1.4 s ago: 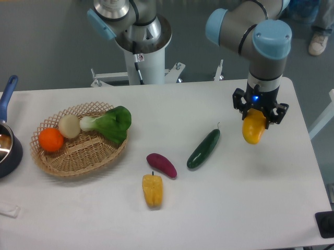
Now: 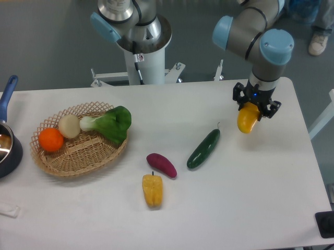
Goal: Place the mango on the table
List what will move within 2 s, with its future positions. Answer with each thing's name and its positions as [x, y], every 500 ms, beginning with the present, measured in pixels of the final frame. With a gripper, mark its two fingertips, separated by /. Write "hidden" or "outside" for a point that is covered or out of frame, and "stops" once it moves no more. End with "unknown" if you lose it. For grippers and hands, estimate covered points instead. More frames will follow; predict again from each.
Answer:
yellow mango: [248, 117] [241, 118] [235, 120] [232, 120] [232, 120]
black two-finger gripper: [240, 110]/[259, 119] [235, 107]/[257, 118] [231, 104]/[255, 117] [240, 103]/[268, 116] [259, 103]/[290, 115]

